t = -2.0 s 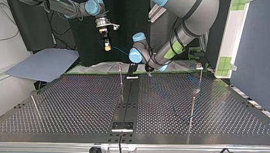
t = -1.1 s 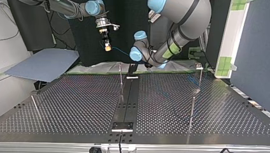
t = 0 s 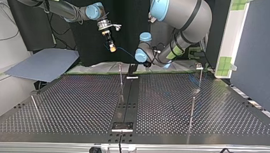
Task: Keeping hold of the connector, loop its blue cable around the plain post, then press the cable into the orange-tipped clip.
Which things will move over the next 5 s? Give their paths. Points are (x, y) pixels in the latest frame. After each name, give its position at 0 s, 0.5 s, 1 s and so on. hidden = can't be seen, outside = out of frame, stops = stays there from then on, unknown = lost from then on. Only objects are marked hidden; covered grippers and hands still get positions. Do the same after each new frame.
robot's left gripper: (148, 68) (143, 66) (139, 64) (136, 62) (134, 63) (134, 64) (136, 66) (136, 67) (135, 67) (134, 66) (131, 65)
robot's right gripper: (114, 49) (110, 50) (107, 51) (107, 51) (108, 51) (108, 51) (109, 51) (109, 51) (109, 51) (109, 51) (106, 53)

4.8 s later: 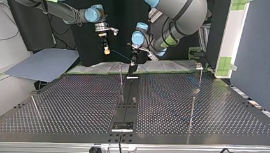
blue cable with connector: (154, 83) (154, 83) (153, 83) (152, 84) (151, 85) (150, 86) (150, 86) (150, 87) stops
robot's left gripper: (132, 65) (131, 64) (130, 65) (131, 67) (129, 73) (129, 75) (130, 74) (130, 77) (130, 80) stops
robot's right gripper: (108, 52) (105, 55) (102, 57) (99, 60) (95, 62) (92, 62) (91, 63) (89, 70) (88, 73) stops

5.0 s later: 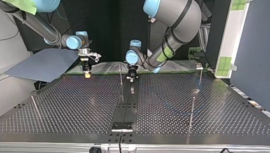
robot's left gripper: (132, 81) (133, 79) (136, 72) (134, 70) (129, 66) (128, 61) (123, 61) (122, 61) (122, 61) (125, 60) (128, 58)
robot's right gripper: (88, 75) (89, 75) (89, 75) (90, 74) (90, 74) (90, 74) (90, 74) (90, 74) (91, 74) (92, 67) (95, 61)

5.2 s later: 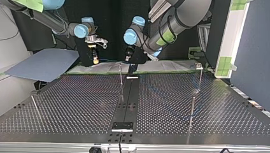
robot's left gripper: (128, 58) (129, 58) (135, 60) (131, 70) (133, 74) (135, 69) (136, 64) (135, 70) (138, 68) (137, 64) (135, 64)
robot's right gripper: (96, 61) (103, 59) (103, 59) (103, 60) (104, 60) (104, 60) (106, 60) stops

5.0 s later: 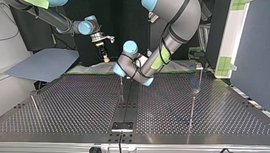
robot's left gripper: (135, 64) (135, 67) (138, 65) (138, 64) (138, 63) (140, 63) (141, 64) (145, 61) (142, 64) (143, 69) (143, 67)

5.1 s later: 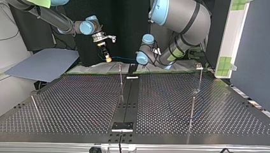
blue cable with connector: (160, 86) (160, 86) (160, 86) (159, 86) (159, 87) (158, 86) (157, 86) (155, 85) stops
robot's left gripper: (143, 66) (140, 66) (139, 71) (139, 75) (141, 72) (140, 68) (137, 67) (133, 66) (131, 66) (131, 66) (131, 68)
robot's right gripper: (109, 60) (109, 60) (109, 60) (107, 60) (106, 61) (104, 61) (101, 62) (98, 65) stops

